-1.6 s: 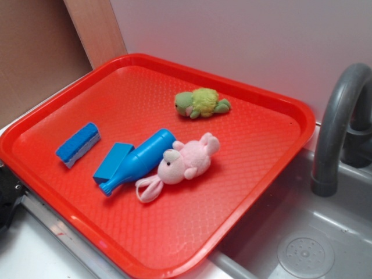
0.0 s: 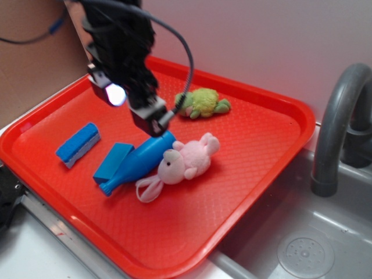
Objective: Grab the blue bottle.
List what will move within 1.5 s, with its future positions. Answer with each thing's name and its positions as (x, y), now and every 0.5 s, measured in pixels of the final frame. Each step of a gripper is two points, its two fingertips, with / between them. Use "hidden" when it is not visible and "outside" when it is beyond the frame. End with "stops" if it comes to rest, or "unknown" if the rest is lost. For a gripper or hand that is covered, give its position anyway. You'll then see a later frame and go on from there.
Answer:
blue bottle: (141, 160) (142, 160) (146, 160) (106, 116)
pink plush bunny: (182, 164) (185, 160) (199, 148) (194, 151)
blue rectangular block: (114, 164) (112, 166) (103, 169) (95, 165)
robot's right gripper: (113, 101)/(146, 120) (126, 140)/(157, 161) (140, 147)/(160, 164) (99, 81)/(121, 94)

